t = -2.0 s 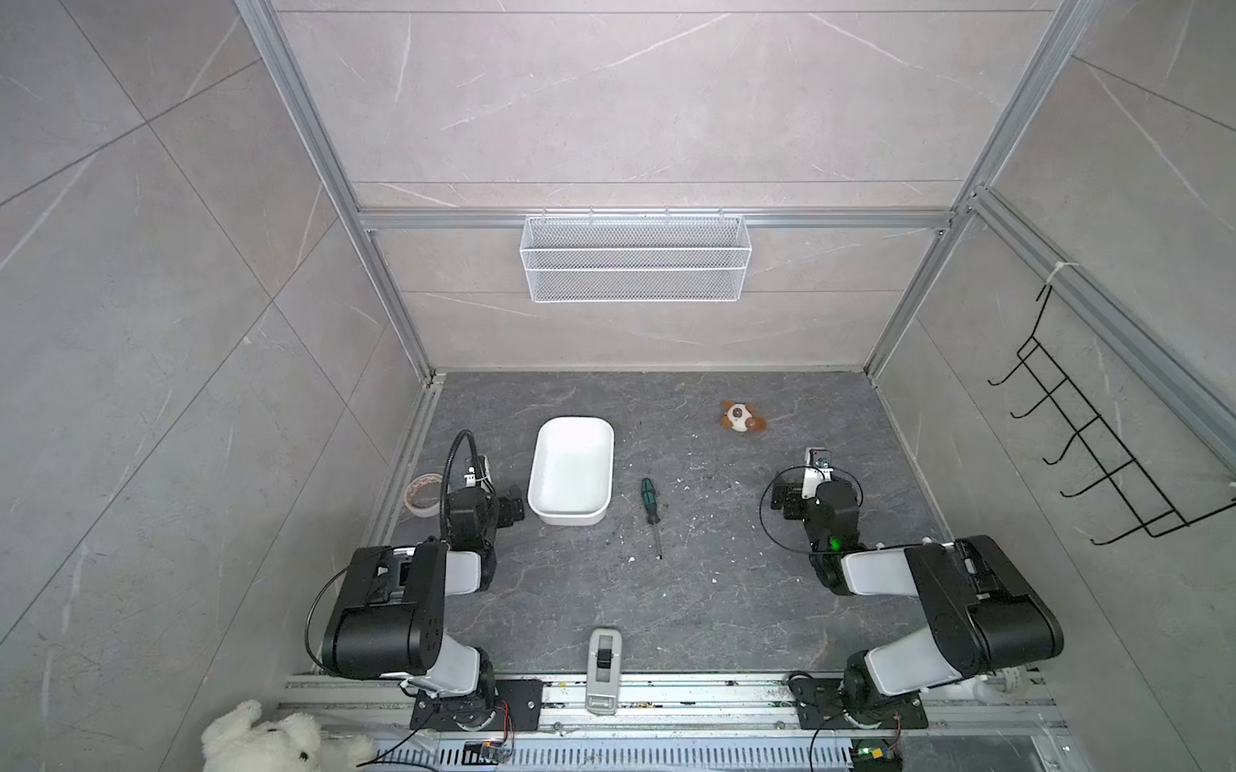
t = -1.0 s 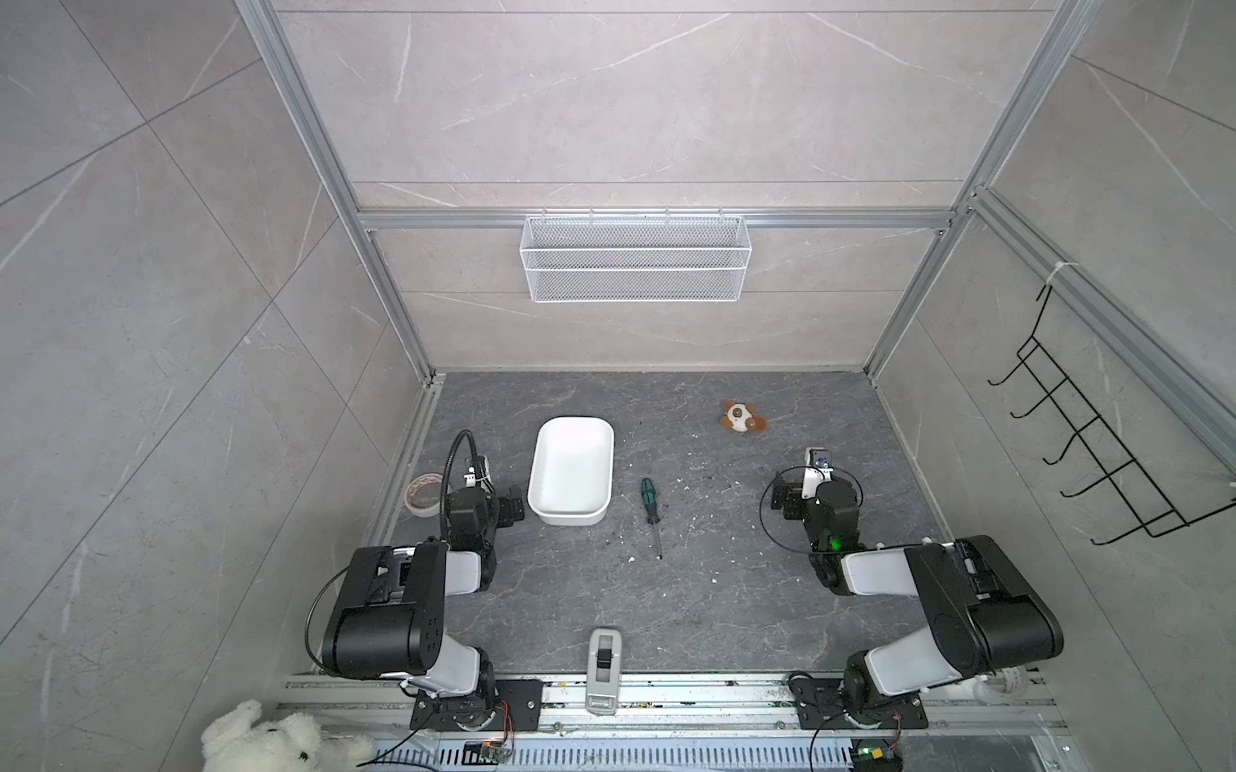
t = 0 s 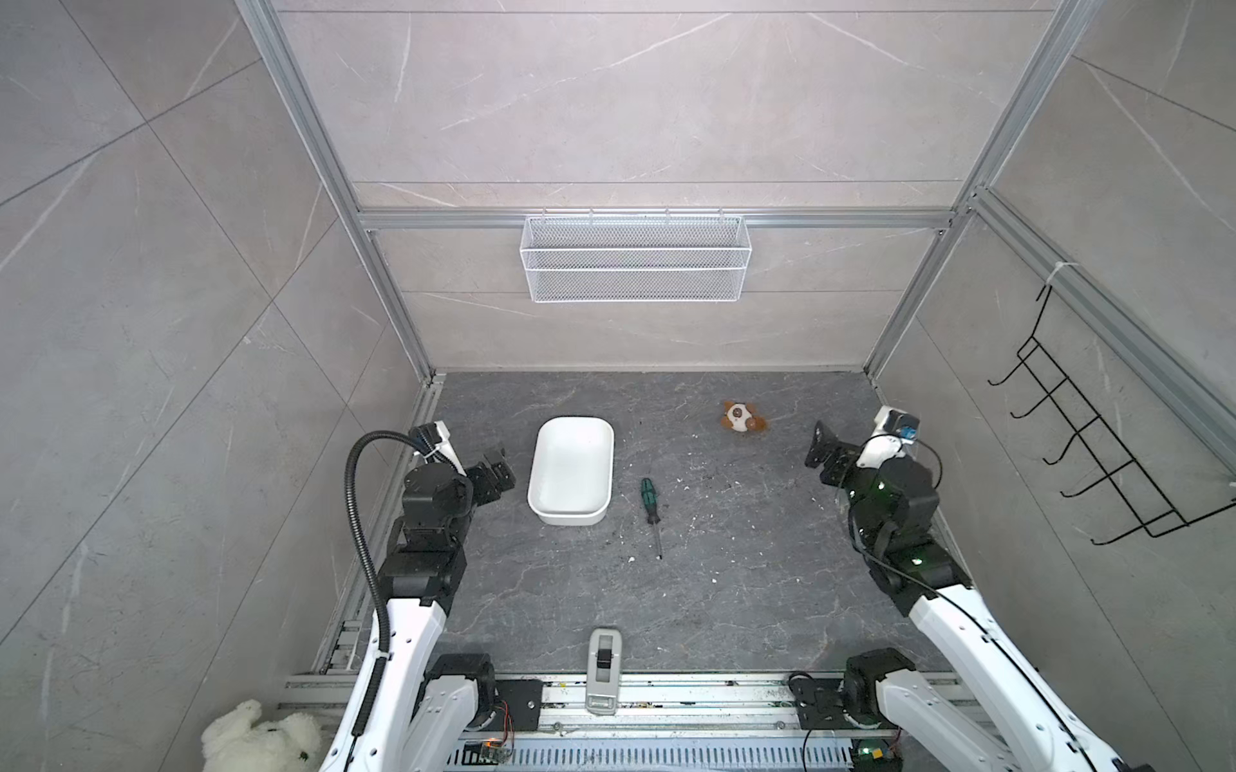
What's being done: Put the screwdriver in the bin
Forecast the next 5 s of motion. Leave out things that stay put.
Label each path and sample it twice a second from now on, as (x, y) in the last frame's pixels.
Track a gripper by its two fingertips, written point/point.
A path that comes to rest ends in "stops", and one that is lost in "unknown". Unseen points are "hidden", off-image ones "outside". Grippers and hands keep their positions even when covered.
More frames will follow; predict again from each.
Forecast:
green-handled screwdriver: (651, 510) (651, 510) (651, 510) (651, 510) (651, 510) (651, 510) (651, 510) (651, 510) (650, 506) (637, 477) (577, 450)
left gripper: (496, 448)/(504, 452) (495, 480)/(502, 485) (494, 537)/(500, 542) stops
right gripper: (815, 425)/(823, 421) (821, 466)/(832, 456) (771, 513)/(780, 494) (705, 526)/(714, 504) (662, 517)/(679, 505) (640, 510)/(662, 504) (642, 507)/(661, 504) (646, 506)/(657, 504) (646, 502)/(656, 500) (631, 471)/(643, 471) (572, 444)/(583, 444)

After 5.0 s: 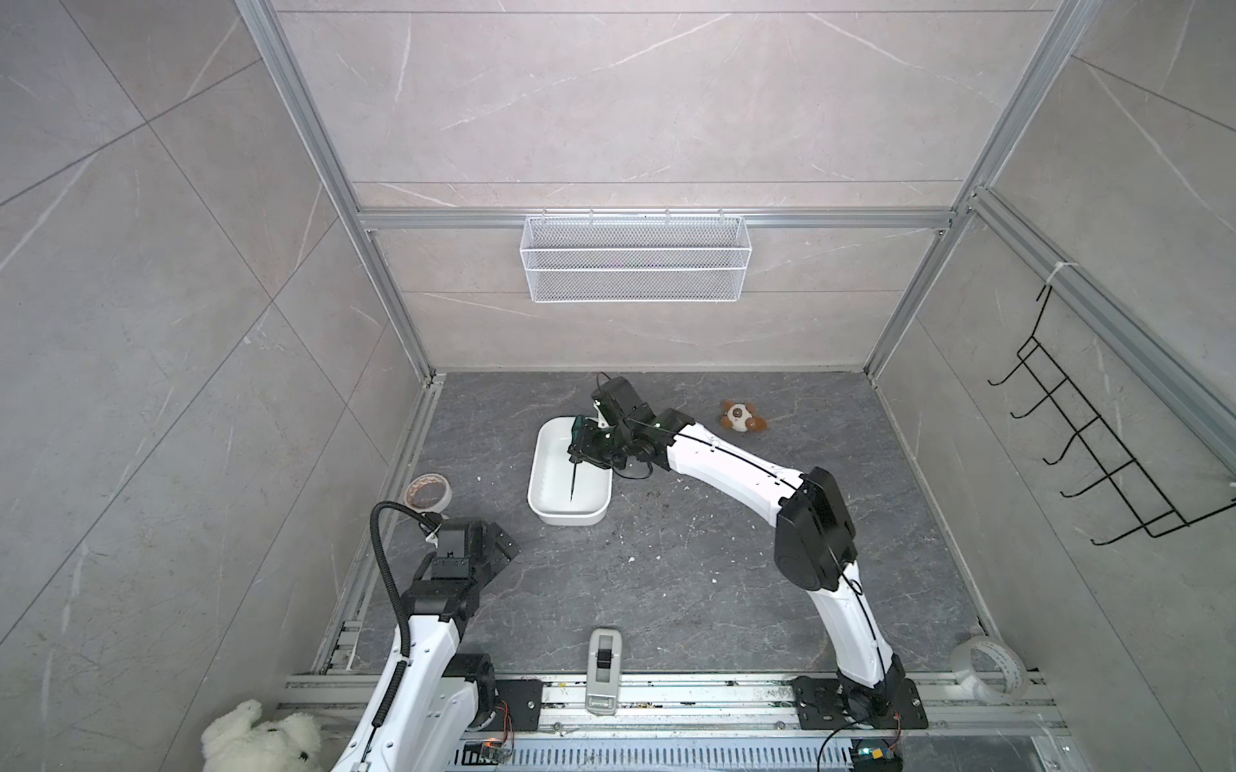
green-handled screwdriver: (577, 450) (562, 481) stops
left gripper: (496, 535)/(502, 540) (496, 535)/(502, 540) (496, 535)/(502, 540) (498, 535)/(504, 540) (499, 535)/(505, 540) (501, 533)/(507, 539) (503, 528)/(509, 534) (506, 522)/(512, 528) (504, 478)/(511, 482) (505, 492)/(513, 494) (510, 502)/(518, 502)
right gripper: (572, 444)/(583, 444) (568, 461)/(587, 465) (579, 446)/(599, 450) (764, 496)/(782, 492) (828, 486)/(844, 483) (830, 480)/(842, 478) (798, 473)/(807, 470) (783, 474)/(791, 472) stops

